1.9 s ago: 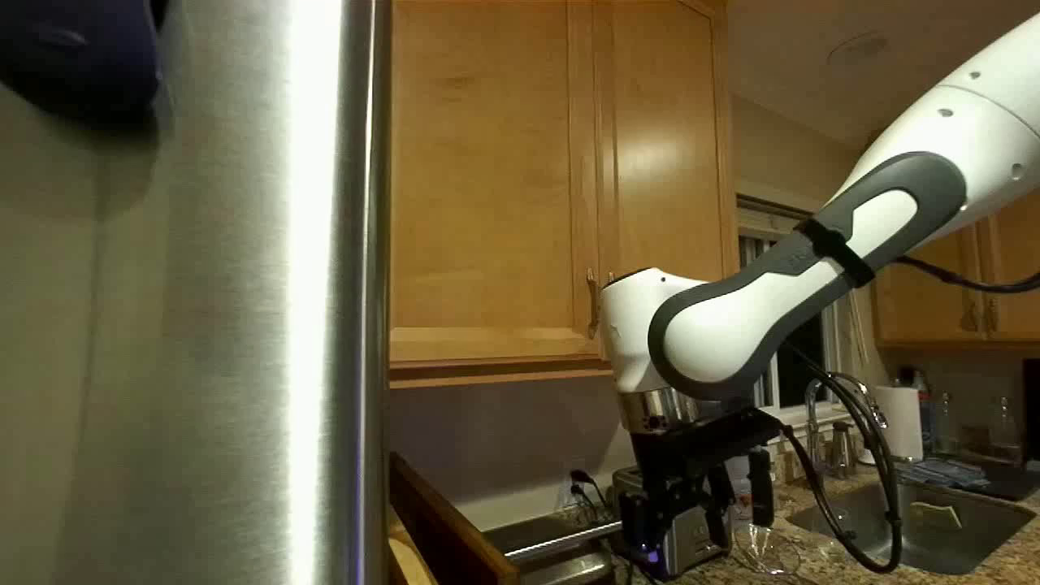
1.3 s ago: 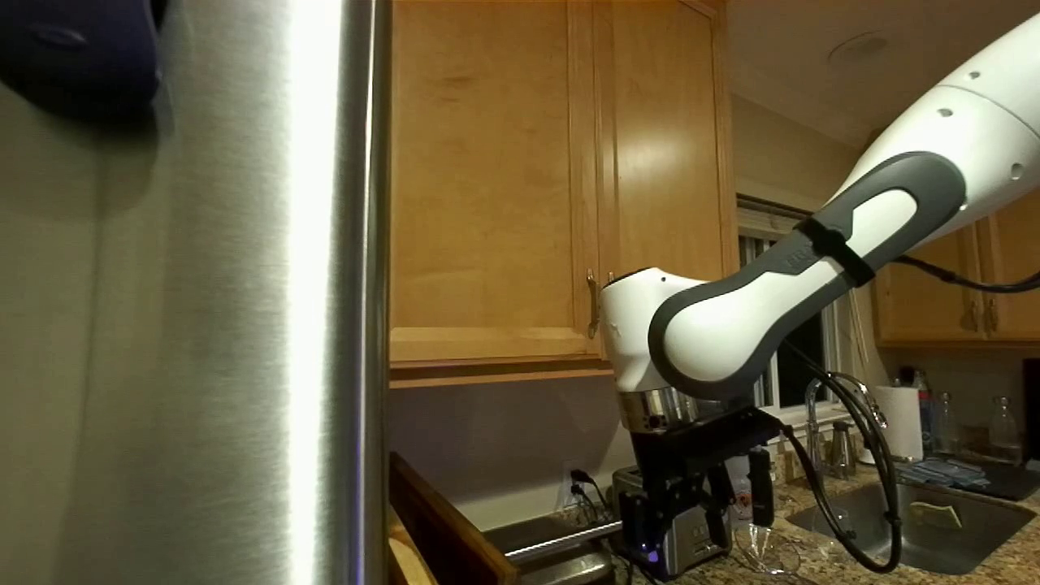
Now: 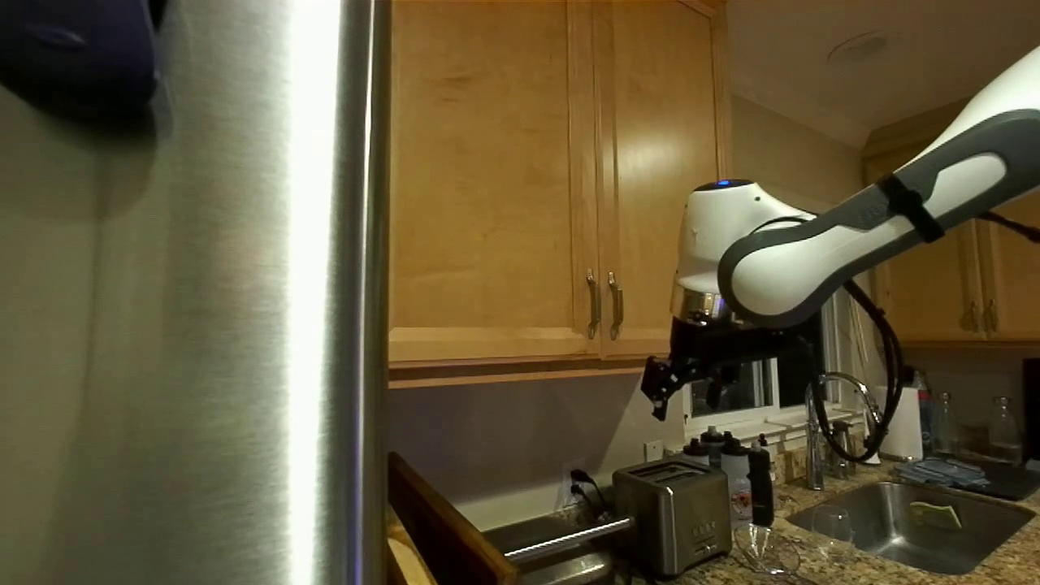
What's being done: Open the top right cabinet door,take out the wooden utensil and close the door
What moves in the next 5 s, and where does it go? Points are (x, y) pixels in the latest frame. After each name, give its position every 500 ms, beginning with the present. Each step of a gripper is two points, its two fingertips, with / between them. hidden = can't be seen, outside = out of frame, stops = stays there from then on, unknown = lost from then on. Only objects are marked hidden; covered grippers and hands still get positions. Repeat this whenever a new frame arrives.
gripper: (708, 407)/(661, 417) (710, 406)/(662, 416) (692, 368)/(646, 369) (677, 337)/(634, 331) (666, 315)/(625, 308) (653, 314)/(616, 308) (636, 313)/(611, 309) (620, 312)/(612, 311) (621, 313)/(614, 313) (647, 312)/(640, 311) (655, 311)/(648, 310)

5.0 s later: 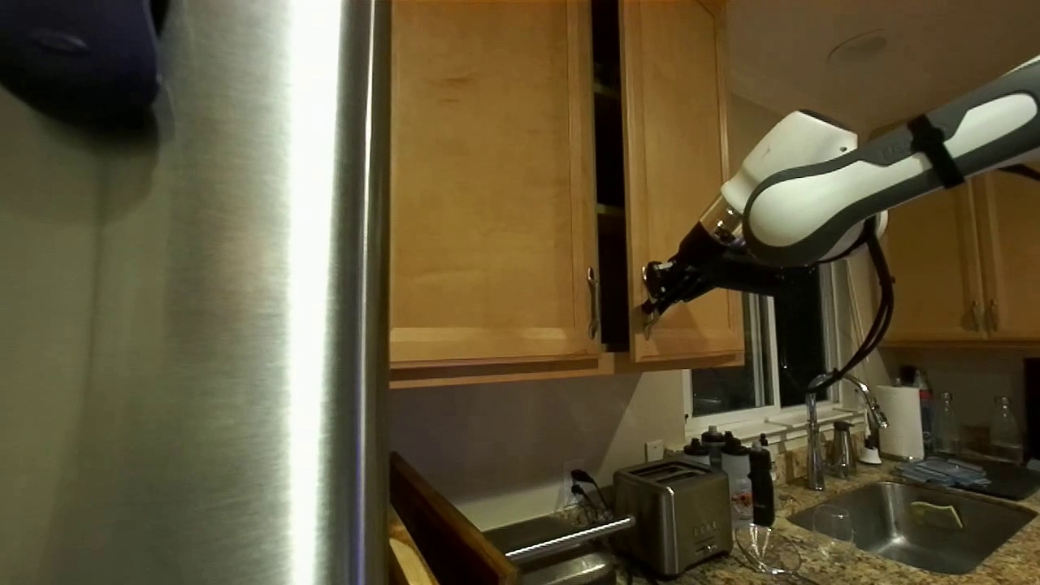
gripper: (655, 311)/(648, 310) (655, 311)/(647, 310) (655, 311)/(647, 310) (660, 311)/(650, 310) (675, 310)/(673, 310) (666, 314)/(650, 312) (651, 306)/(617, 302) (632, 306)/(603, 304) (625, 312)/(614, 312) (621, 312)/(615, 312) (645, 310)/(639, 309)

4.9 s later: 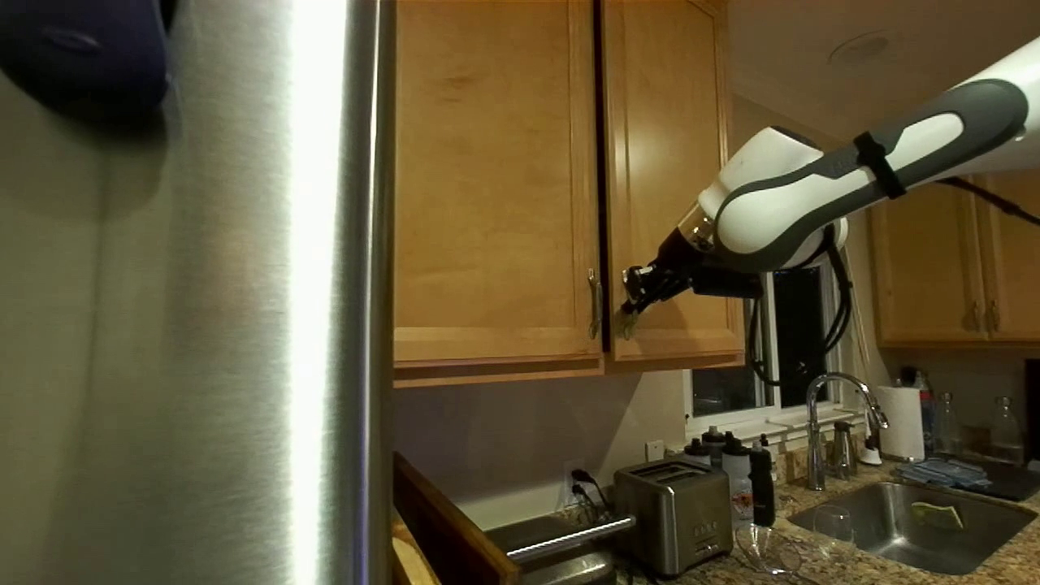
wooden cabinet door with metal handle: (671, 179) (679, 178) (686, 176) (692, 175) (693, 175) (700, 175) (719, 174) (748, 174) (756, 174) (751, 174) (726, 174)
gripper: (634, 310)/(628, 310) (686, 307)/(679, 306) (683, 307)/(676, 307) (682, 307)/(676, 307) (683, 307)/(676, 307) (699, 306)/(692, 306) (737, 305)/(728, 305) (789, 307)/(780, 307) (803, 306)/(794, 307) (810, 304)/(785, 305) (803, 291)/(756, 295)

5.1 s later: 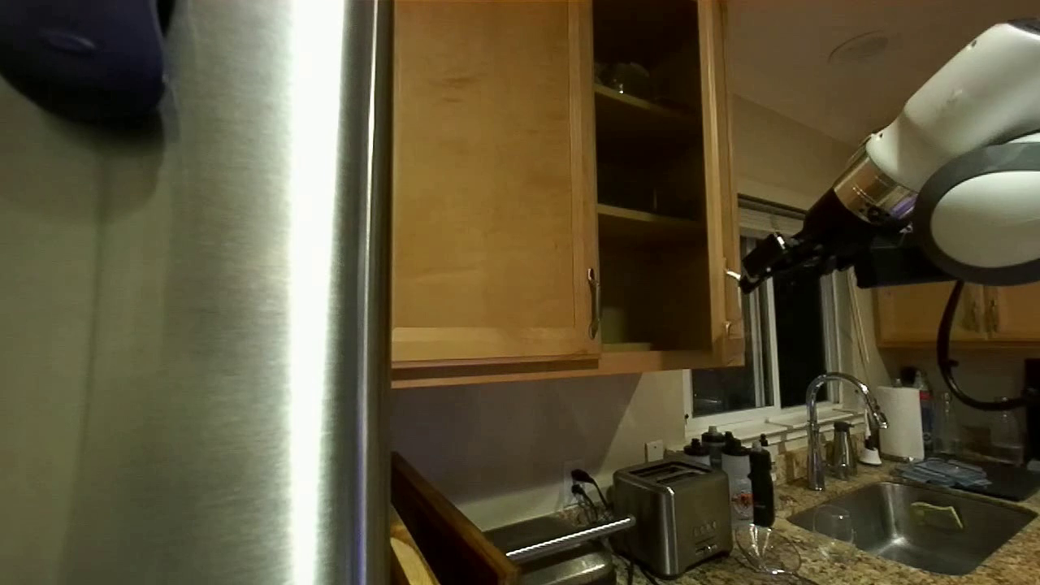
wooden cabinet door with metal handle: (720, 174) (706, 175) (699, 175) (696, 175) (693, 175) (695, 175) (716, 174) (739, 174) (746, 174) (732, 174) (710, 175)
gripper: (797, 282)/(747, 287) (758, 265)/(704, 271) (712, 270)/(660, 276) (715, 262)/(662, 273) (708, 260)/(655, 274) (716, 255)/(663, 273) (749, 258)/(694, 278) (798, 261)/(738, 281) (812, 246)/(750, 265) (798, 216)/(736, 234) (734, 238)/(680, 251)

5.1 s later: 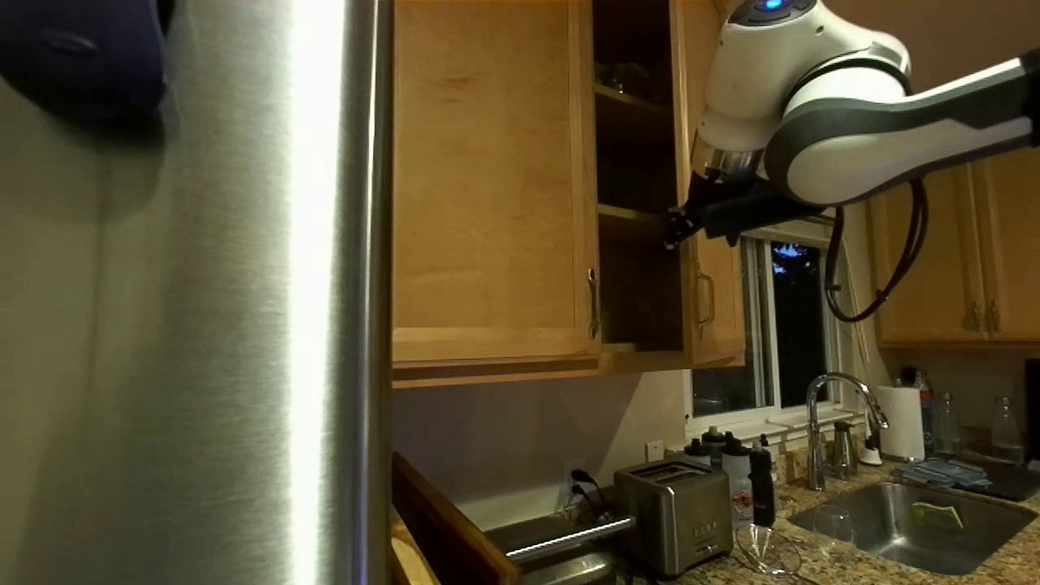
wooden cabinet door with metal handle: (707, 175) (701, 175) (700, 175) (711, 175) (733, 174) (764, 174) (810, 174) (843, 174) (858, 174) stops
gripper: (727, 242)/(674, 254) (701, 261)/(651, 272) (711, 258)/(662, 272) (736, 251)/(684, 268) (781, 245)/(723, 262) (840, 242)/(775, 259) (928, 252)/(852, 271) (947, 248)/(865, 266) (830, 271)/(764, 277) (736, 334)/(685, 334) (712, 350)/(668, 355)

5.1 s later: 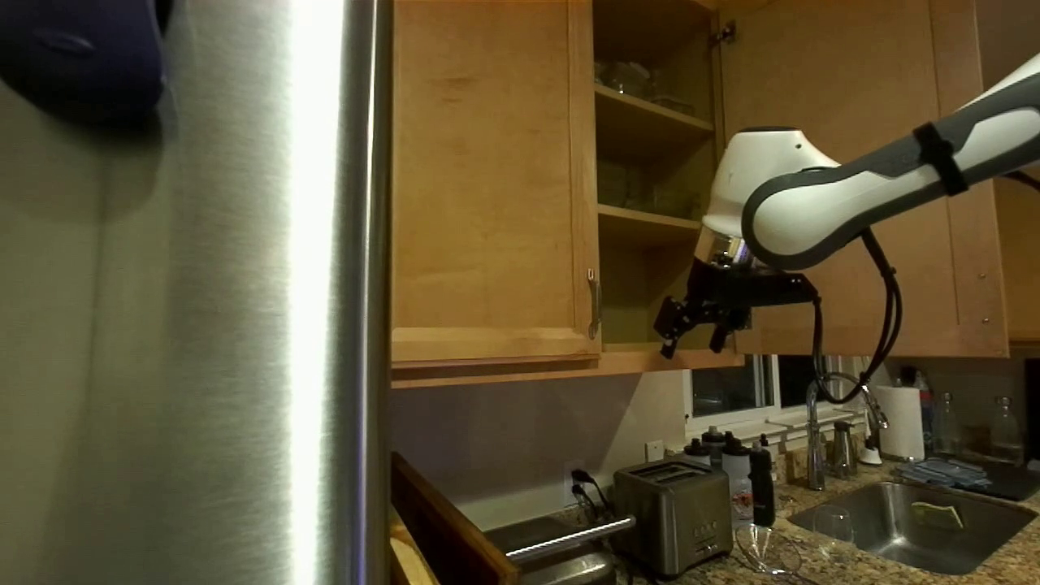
gripper: (712, 350)/(668, 355) (711, 345)/(670, 351) (700, 327)/(671, 336) (669, 319)/(651, 333) (666, 316)/(648, 332) (672, 316)/(668, 337) (653, 314)/(658, 335) (628, 329)/(639, 348) (613, 336)/(627, 353) (604, 338)/(620, 353) (606, 344)/(621, 358)

